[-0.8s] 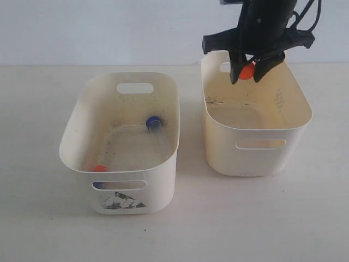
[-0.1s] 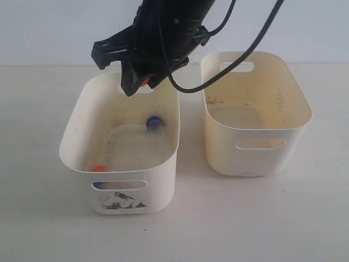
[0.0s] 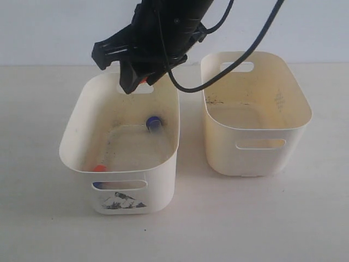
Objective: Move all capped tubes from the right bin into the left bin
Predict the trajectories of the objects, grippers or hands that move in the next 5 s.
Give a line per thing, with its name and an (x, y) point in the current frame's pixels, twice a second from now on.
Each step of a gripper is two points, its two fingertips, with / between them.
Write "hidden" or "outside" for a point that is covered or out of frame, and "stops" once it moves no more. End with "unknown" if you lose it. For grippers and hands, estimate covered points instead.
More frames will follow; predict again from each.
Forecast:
clear tube with orange cap: (141, 74) (129, 140) (127, 153) stops
robot's right gripper: (120, 89)/(143, 81) (136, 81)/(137, 81) (185, 81)/(186, 81) (213, 42)/(214, 42) (213, 40)/(213, 39) outside outside outside outside outside outside

